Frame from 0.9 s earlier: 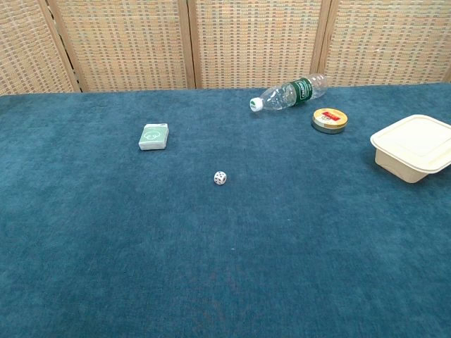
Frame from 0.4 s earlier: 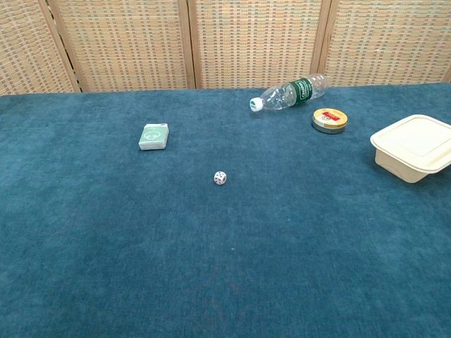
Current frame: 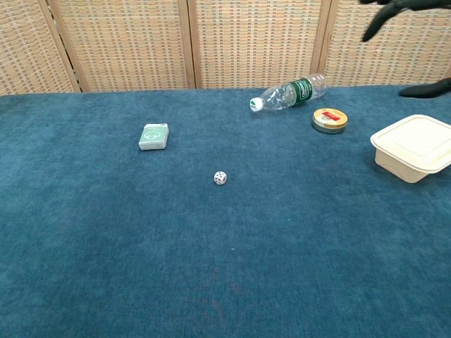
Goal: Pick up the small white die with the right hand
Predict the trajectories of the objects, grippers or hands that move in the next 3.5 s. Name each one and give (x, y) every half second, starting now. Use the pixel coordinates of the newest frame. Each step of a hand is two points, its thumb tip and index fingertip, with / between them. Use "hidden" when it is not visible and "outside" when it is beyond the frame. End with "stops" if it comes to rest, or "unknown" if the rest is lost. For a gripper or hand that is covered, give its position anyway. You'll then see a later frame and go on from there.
small white die: (220, 178) (220, 178) (220, 178) (220, 178) (220, 178) (224, 180) (232, 145) (262, 68)
robot hand: (400, 93)/(364, 40) (280, 125)/(246, 91) (220, 157)/(196, 137) (205, 174)/(188, 161) (221, 181)/(207, 172) (230, 183)/(220, 175) (238, 149)/(229, 140) (270, 73)/(259, 61)

